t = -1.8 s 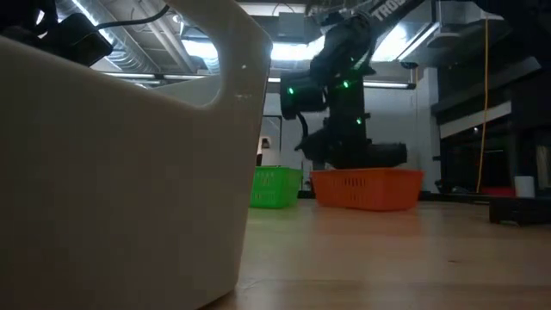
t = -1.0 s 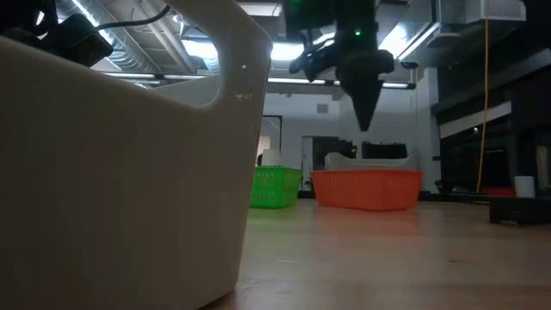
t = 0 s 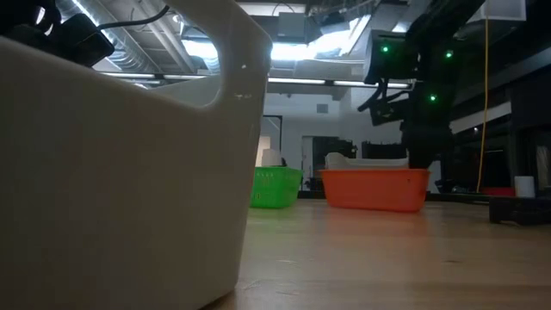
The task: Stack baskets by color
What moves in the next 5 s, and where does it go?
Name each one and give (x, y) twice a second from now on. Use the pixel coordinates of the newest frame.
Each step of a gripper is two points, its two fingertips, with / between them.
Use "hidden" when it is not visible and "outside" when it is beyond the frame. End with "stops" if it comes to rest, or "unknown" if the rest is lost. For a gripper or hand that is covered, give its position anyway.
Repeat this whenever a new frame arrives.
orange plastic basket: (375, 189) (384, 189) (384, 189) (384, 189) (384, 189) (384, 189) (384, 189) (384, 189) (354, 154) (318, 140) (282, 134)
robot's right gripper: (412, 182)/(412, 182) (407, 172)/(407, 172) (379, 132)/(379, 132) (389, 76)/(389, 76) (382, 83)/(382, 89) (378, 133)/(380, 134) (385, 175)/(386, 171) (381, 197)/(384, 191) (356, 170)/(356, 170) (289, 97)/(289, 97) (266, 100)/(266, 100)

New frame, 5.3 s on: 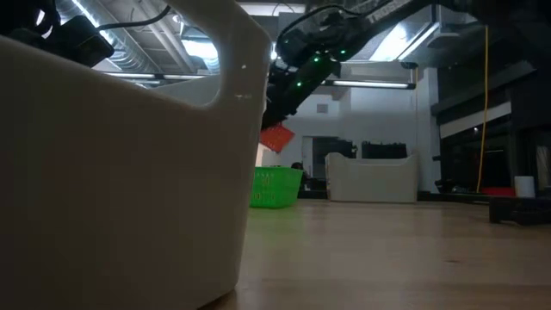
orange plastic basket: (261, 130) (269, 145) (269, 151) (267, 167) (266, 183) (266, 183) (266, 183) hidden hidden hidden hidden
white plastic bin: (112, 164) (112, 164) (112, 164) (112, 164) (112, 164) (112, 164) (112, 164) (158, 165) (235, 168) (286, 171) (286, 171)
robot's left gripper: (141, 121)/(141, 121) (141, 121)/(141, 121) (141, 121)/(141, 121) (141, 121)/(141, 121) (141, 121)/(141, 121) (149, 61)/(149, 61) (76, 37)/(76, 37) (110, 166)/(110, 166) (301, 130)/(301, 130) (143, 93)/(143, 93) (16, 103)/(16, 103)
robot's right gripper: (257, 129)/(257, 129) (265, 145)/(265, 145) (265, 153)/(265, 153) (270, 155)/(271, 154) (281, 151)/(283, 151) (323, 145)/(323, 143) (375, 71)/(377, 66) (422, 54)/(426, 50) (430, 75)/(433, 72) stops

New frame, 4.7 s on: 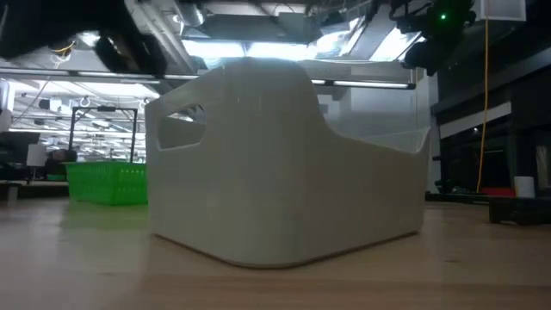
white plastic bin: (286, 171) (302, 172) (404, 180) (424, 184) (424, 184) (408, 183) (389, 183) stops
robot's left gripper: (36, 58)/(36, 58) outside (289, 191)/(289, 191) (319, 71)/(319, 71) (420, 113)/(420, 113) (435, 183)/(435, 183) (404, 138)/(404, 138) (248, 51)/(248, 51) (152, 36)/(152, 36) (121, 84)/(121, 84) (135, 119)/(135, 119)
robot's right gripper: (430, 76)/(433, 72) (430, 76)/(433, 72) (430, 77)/(433, 73) (431, 78)/(434, 74) (430, 80)/(433, 77) (430, 80)/(433, 77) (430, 80)/(433, 77) (422, 84)/(425, 81) (386, 79)/(390, 78) (374, 89)/(378, 89) (368, 108)/(372, 108)

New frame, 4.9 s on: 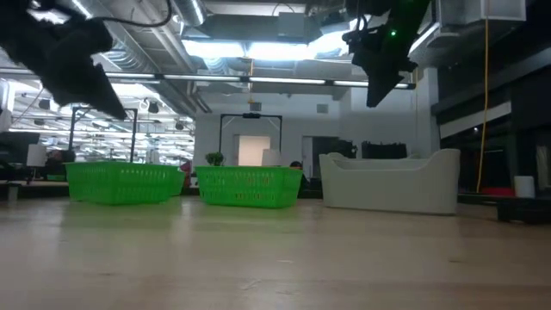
white plastic bin: (389, 183) (389, 183) (389, 183) (389, 183) (389, 183) (390, 179) (391, 178) (392, 183) (390, 183) (370, 172) (351, 117)
green plastic basket: (249, 186) (249, 186) (249, 186) (249, 186) (249, 186) (249, 186) (249, 186) (249, 186) (249, 186) (243, 186) (235, 186)
robot's left gripper: (133, 115)/(133, 115) (148, 112)/(148, 112) (153, 111)/(153, 111) (139, 79)/(139, 79) (134, 46)/(134, 46) (131, 55)/(131, 55) (131, 58)/(131, 58) (129, 69)/(129, 69) (123, 93)/(123, 93) stops
robot's right gripper: (369, 107)/(372, 106) (368, 108)/(371, 108) (369, 109)/(372, 109) (375, 111)/(379, 110) (367, 108)/(370, 109) (391, 154)/(397, 155) (390, 166)/(398, 167) (382, 156)/(390, 155) (401, 176)/(409, 174) (391, 179)/(391, 179) (354, 98)/(354, 98)

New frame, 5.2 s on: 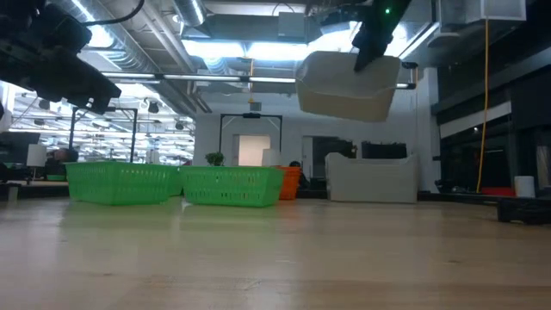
white plastic bin: (348, 86) (365, 107) (366, 125) (367, 143) (366, 157) (364, 166) stops
robot's right gripper: (356, 73)/(356, 73) (365, 93)/(365, 93) (367, 127)/(367, 127) (365, 135)/(365, 135) (362, 147)/(362, 147) (359, 137)/(360, 137) (339, 111)/(339, 122) (359, 174)/(358, 175) (372, 183)/(372, 182) (367, 183)/(368, 181) (326, 130)/(323, 142)

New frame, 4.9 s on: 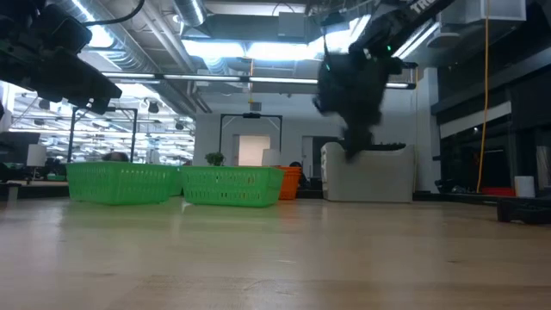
green plastic basket: (120, 183) (120, 183) (120, 183) (120, 183) (120, 183) (120, 183) (120, 183) (120, 183) (119, 163) (119, 130) (155, 96)
robot's left gripper: (123, 94)/(123, 94) (123, 94)/(123, 94) (123, 95)/(123, 95) (123, 95)/(123, 95) (138, 94)/(138, 94) (142, 103)/(138, 100) (125, 138)/(120, 133) (113, 155)/(104, 154) (110, 181)/(101, 182) (97, 166)/(97, 166) (165, 102)/(165, 102)
robot's right gripper: (349, 156)/(350, 164) (265, 117)/(268, 122) (255, 139)/(261, 141) (255, 163)/(262, 162) (309, 125)/(316, 121) (409, 117)/(415, 109) (410, 156)/(418, 153) (401, 159)/(408, 158) stops

